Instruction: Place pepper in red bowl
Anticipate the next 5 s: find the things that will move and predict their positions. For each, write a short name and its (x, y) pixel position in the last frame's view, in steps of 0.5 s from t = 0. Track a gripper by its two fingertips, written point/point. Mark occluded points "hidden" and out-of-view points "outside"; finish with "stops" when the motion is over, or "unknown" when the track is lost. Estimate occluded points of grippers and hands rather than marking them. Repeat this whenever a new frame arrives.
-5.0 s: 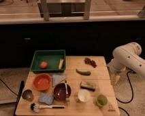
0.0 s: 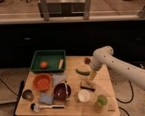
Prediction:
robot's right gripper: (91, 80)/(90, 66) (89, 80)/(88, 66) (86, 79)/(87, 66) (84, 79)/(85, 67) (83, 79)/(84, 67) (83, 79)/(84, 67) (83, 79)/(85, 68) (83, 79)/(85, 68) (83, 79)/(85, 68) stops

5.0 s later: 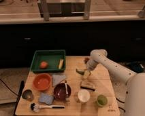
robot's right gripper: (84, 79)/(86, 68) (84, 79)/(87, 68) (85, 78)/(87, 68) (85, 78)/(87, 68) (85, 78)/(88, 68) (85, 78)/(88, 68) (85, 78)/(88, 68) (86, 78)/(89, 68) (86, 78)/(89, 68) (86, 76)/(88, 70) (87, 74)/(88, 71)

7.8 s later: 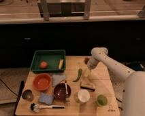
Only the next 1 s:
robot's right gripper: (85, 77)/(89, 68) (83, 78)/(83, 67) (80, 80)/(80, 68)

